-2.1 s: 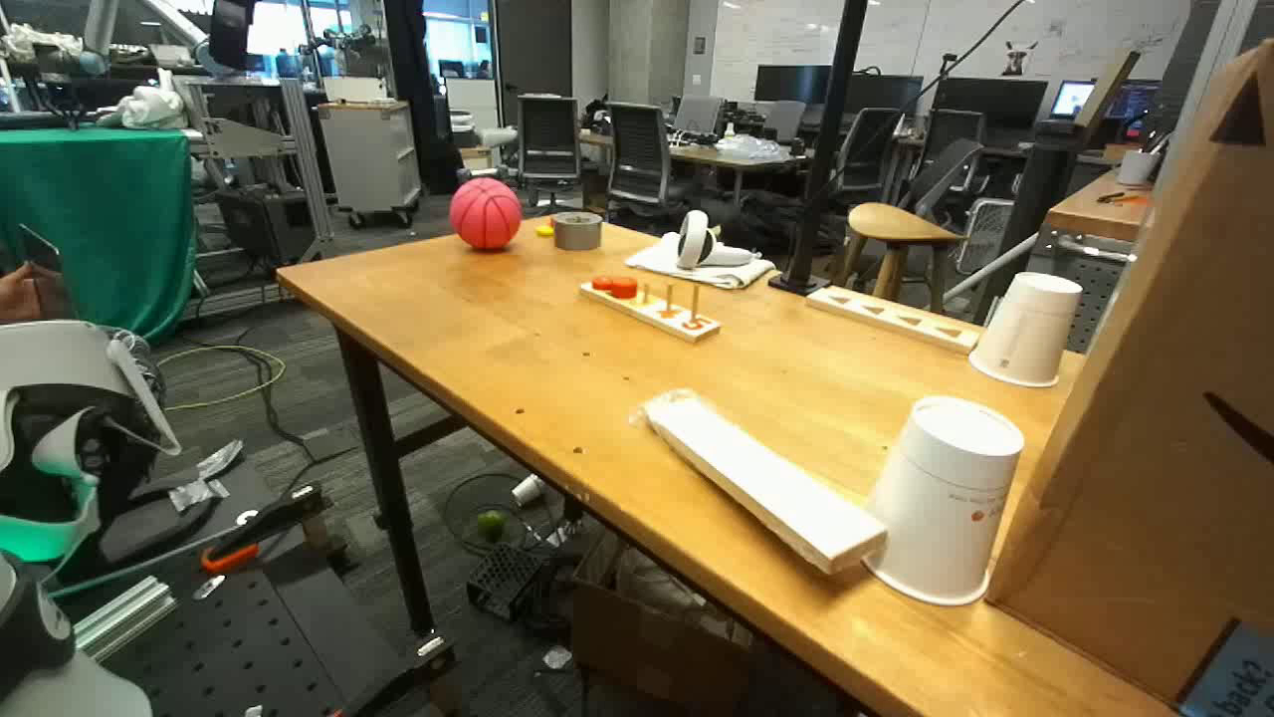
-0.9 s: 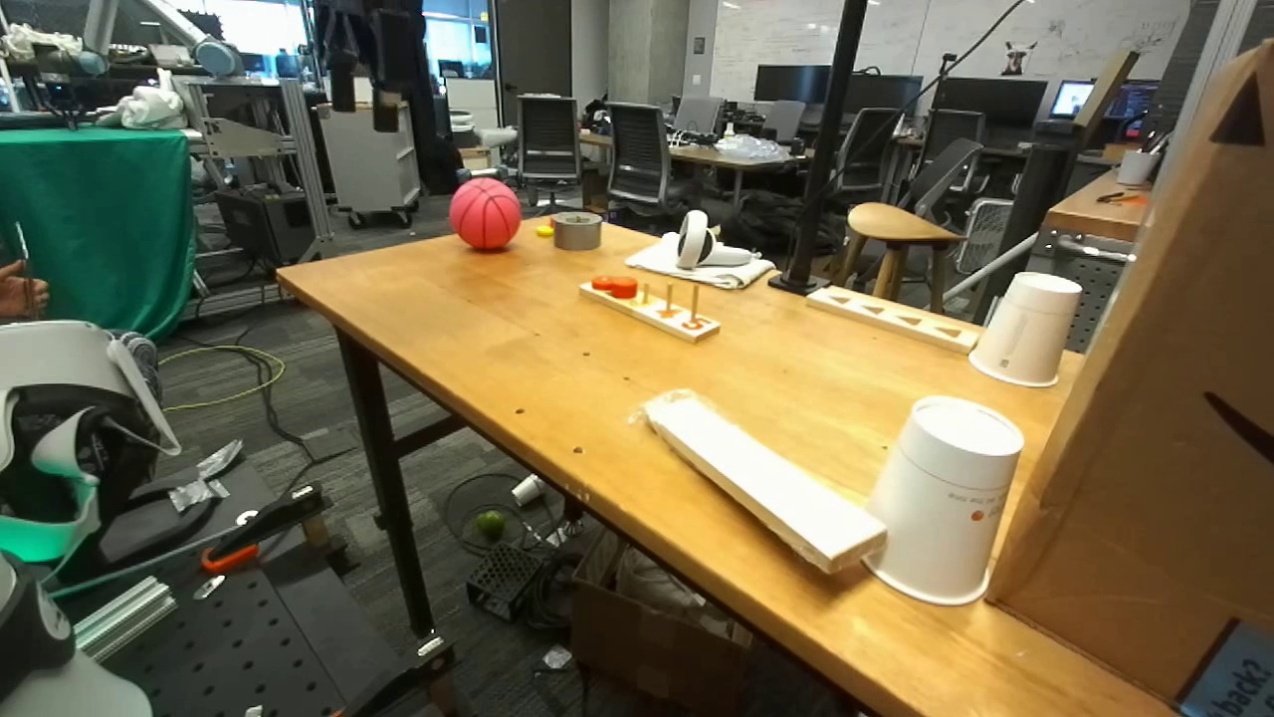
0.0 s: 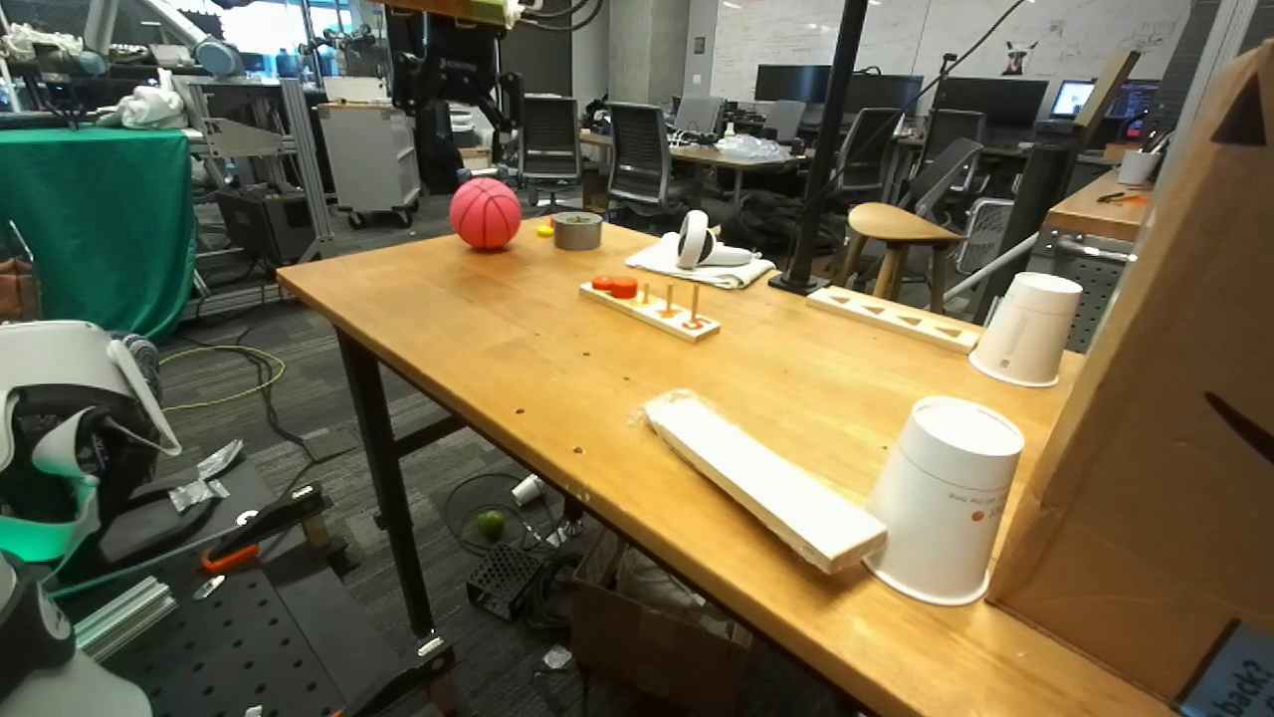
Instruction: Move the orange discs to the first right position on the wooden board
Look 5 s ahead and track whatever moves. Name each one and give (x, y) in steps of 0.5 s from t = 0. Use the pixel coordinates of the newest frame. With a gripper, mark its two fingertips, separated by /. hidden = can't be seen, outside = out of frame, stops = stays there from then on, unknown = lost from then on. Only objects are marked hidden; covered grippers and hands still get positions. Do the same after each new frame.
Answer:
gripper: (496, 161)/(427, 151) (504, 164)/(434, 153) (521, 172)/(453, 164) (592, 202)/(532, 206) (636, 225)/(583, 233) (653, 241)/(604, 252) (654, 260)/(606, 270) (654, 267)/(606, 277) stops

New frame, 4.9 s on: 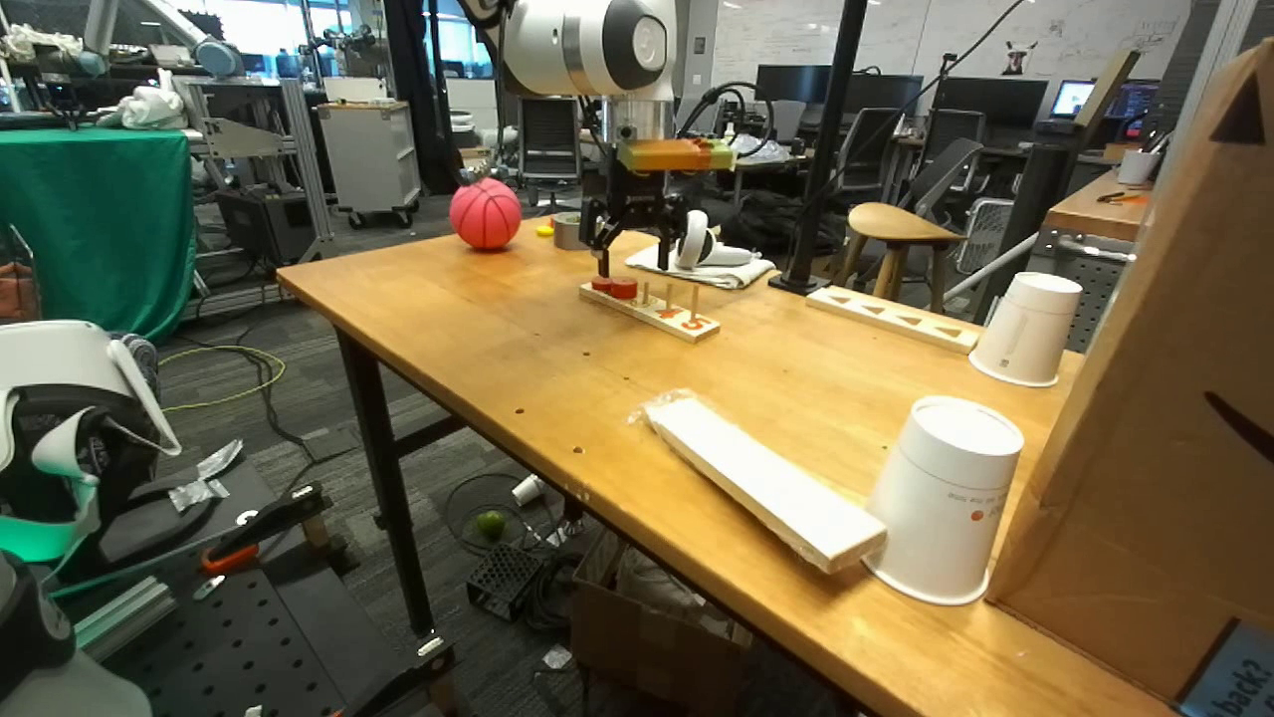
orange disc: (623, 283) (623, 283) (628, 284) (632, 282) (662, 243) (696, 235) (708, 243) (703, 253) (688, 256) (685, 266) (684, 275)
gripper: (662, 270)/(607, 277) (660, 274)/(604, 281) (646, 282)/(615, 286) (644, 282)/(619, 284) (674, 244)/(648, 248) (718, 232)/(689, 237) (728, 244)/(697, 247) (723, 255)/(691, 257) (705, 257)/(674, 257) (697, 271)/(666, 271) (702, 278)/(671, 278)

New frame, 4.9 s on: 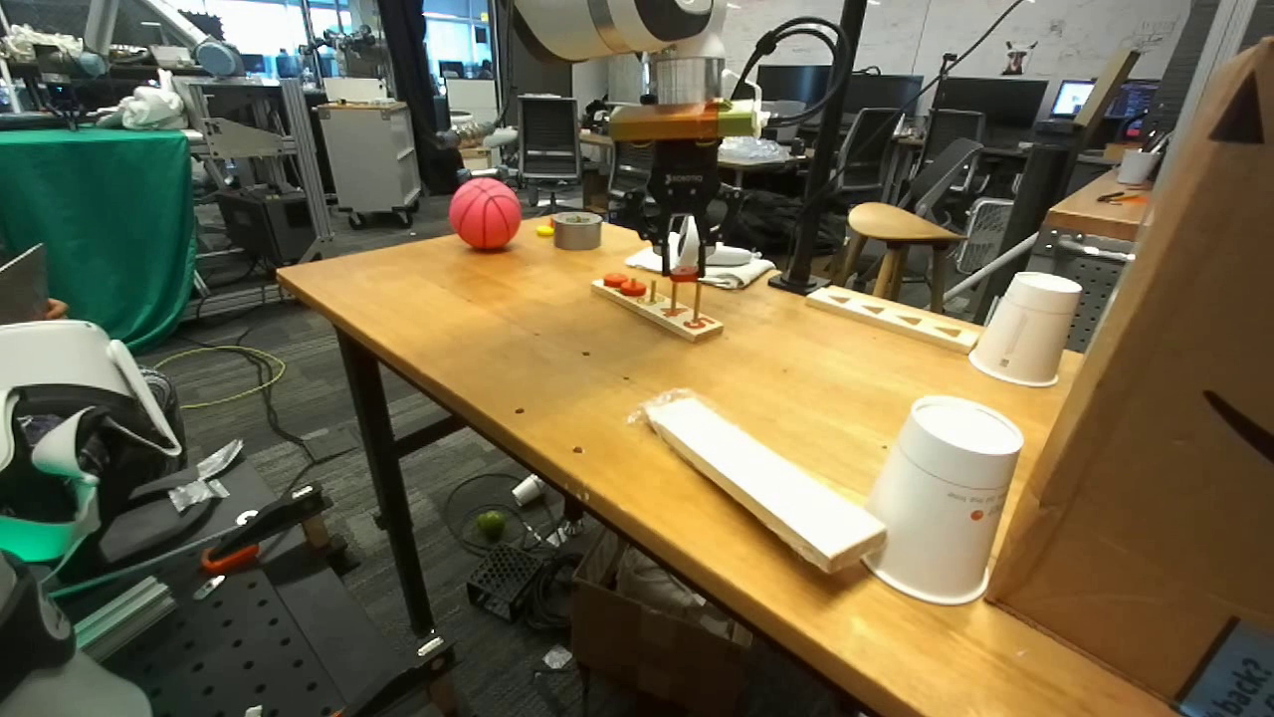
orange disc: (683, 275) (694, 278) (705, 280) (703, 281) (697, 281) (697, 281) (697, 281) (698, 281) (699, 283) (700, 290) (699, 309)
gripper: (701, 277)/(670, 276) (716, 277)/(686, 278) (726, 281)/(695, 282) (721, 284)/(690, 284) (716, 284)/(684, 283) (715, 284)/(684, 283) (715, 284)/(684, 283) (716, 284)/(685, 283) (717, 288)/(686, 287) (719, 290)/(686, 290) (714, 250)/(648, 251)

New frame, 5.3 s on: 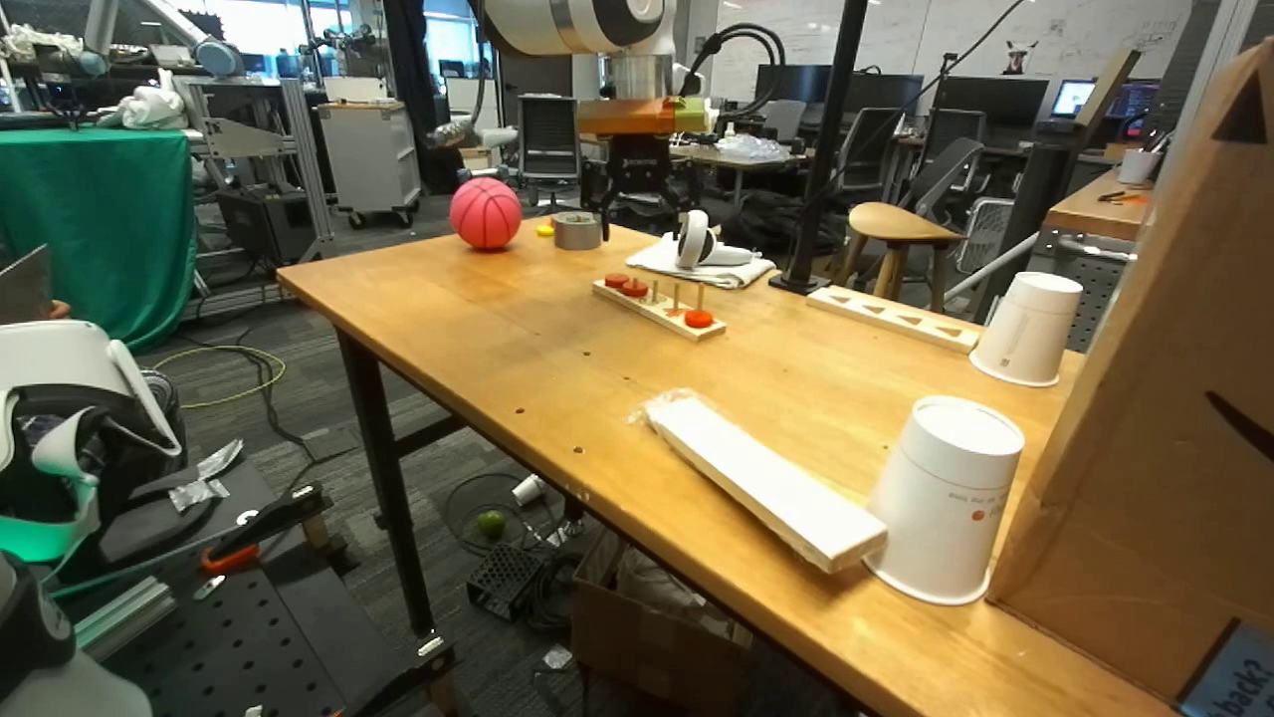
orange disc: (633, 291) (633, 291) (633, 291) (634, 291) (634, 291) (635, 291) (635, 291) (635, 292) (657, 282) (690, 266) (705, 267)
gripper: (674, 240)/(611, 241) (660, 252)/(598, 252) (664, 268)/(604, 271) (651, 275)/(594, 279) (657, 280)/(601, 288) (659, 283)/(603, 291) (653, 285)/(614, 292) (646, 291)/(622, 294) (658, 279)/(633, 283) (707, 264)/(679, 269) (723, 270)/(692, 273)

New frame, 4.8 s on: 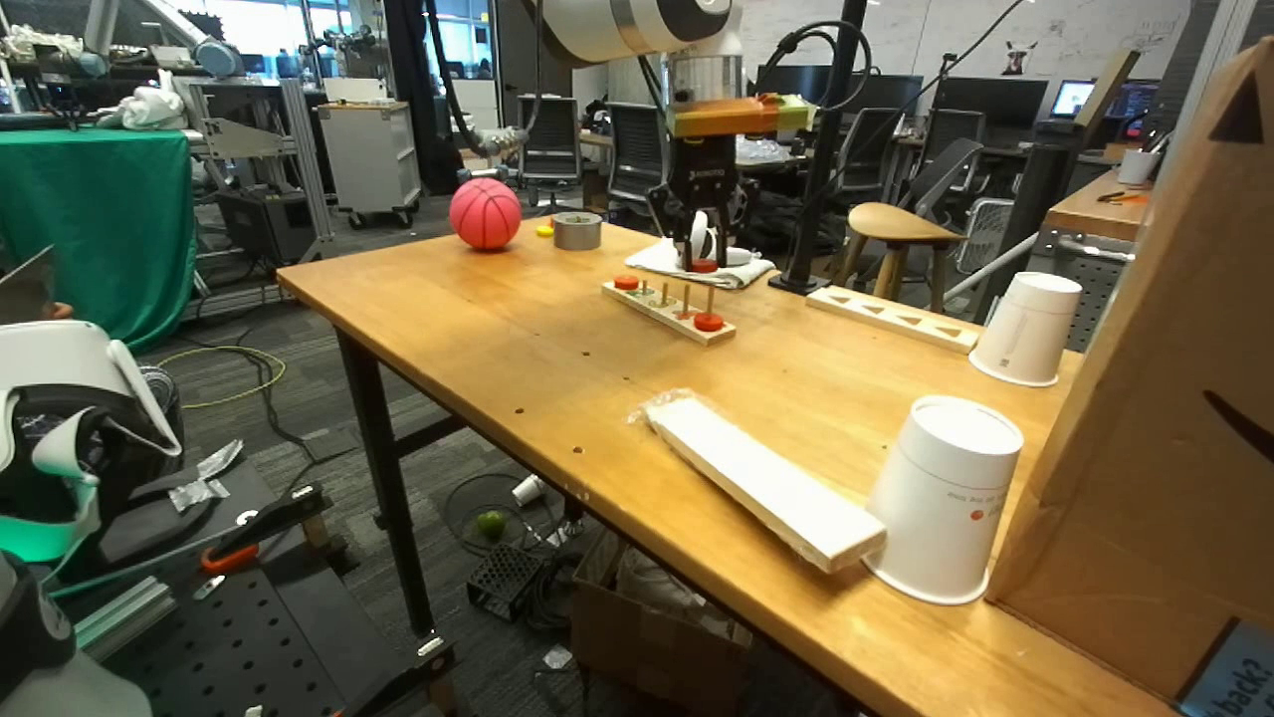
orange disc: (703, 265) (709, 272) (711, 283) (709, 283) (707, 282) (707, 282) (712, 284) (716, 287) (720, 290) (719, 292) (718, 303)
gripper: (720, 268)/(691, 272) (725, 275)/(694, 278) (727, 284)/(696, 286) (727, 285)/(696, 287) (723, 284)/(692, 286) (723, 284)/(692, 286) (730, 285)/(698, 287) (738, 287)/(706, 289) (739, 293)/(707, 295) (739, 293)/(707, 296) (738, 294)/(681, 292)

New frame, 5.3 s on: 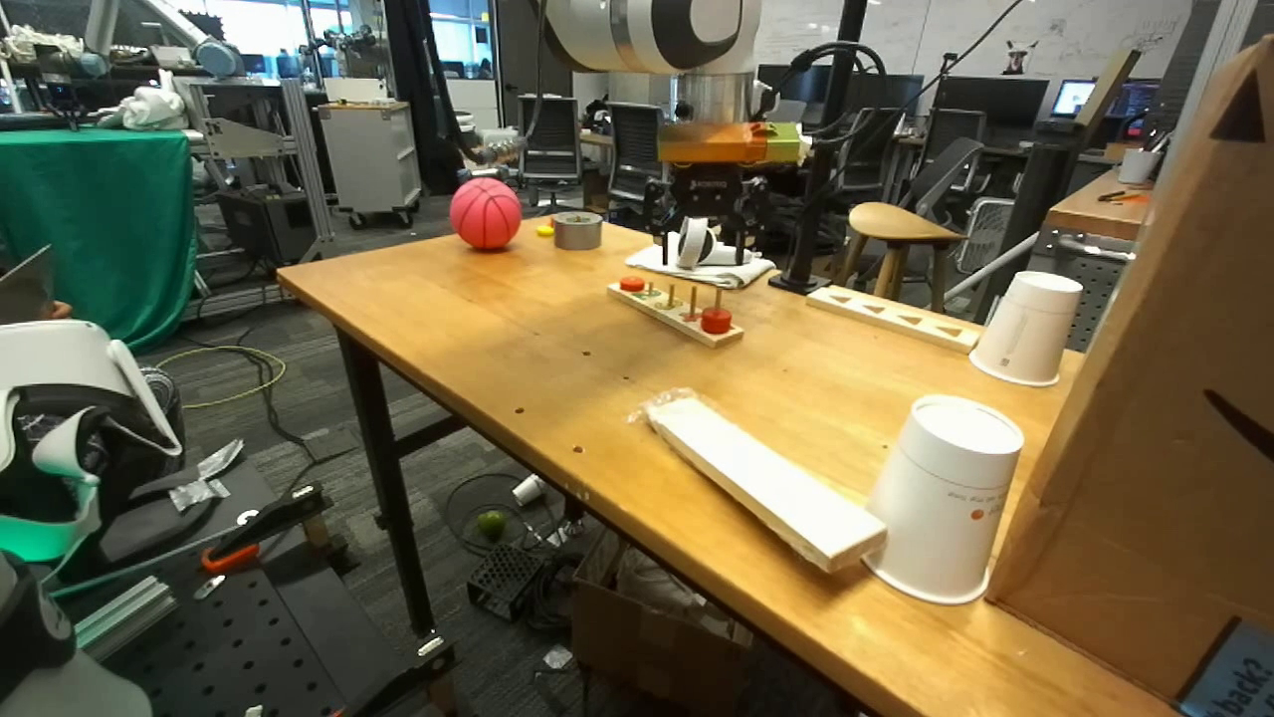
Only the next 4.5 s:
orange disc: (631, 285) (631, 285) (631, 285) (631, 285) (631, 285) (629, 286) (641, 276) (685, 256) (727, 261) (736, 281)
gripper: (736, 265)/(668, 265) (682, 242)/(620, 246) (654, 247)/(594, 252) (652, 265)/(594, 271) (654, 274)/(597, 278) (639, 284)/(613, 286) (645, 279)/(620, 281) (703, 246)/(676, 251) (747, 261)/(716, 264) (753, 284)/(721, 286)

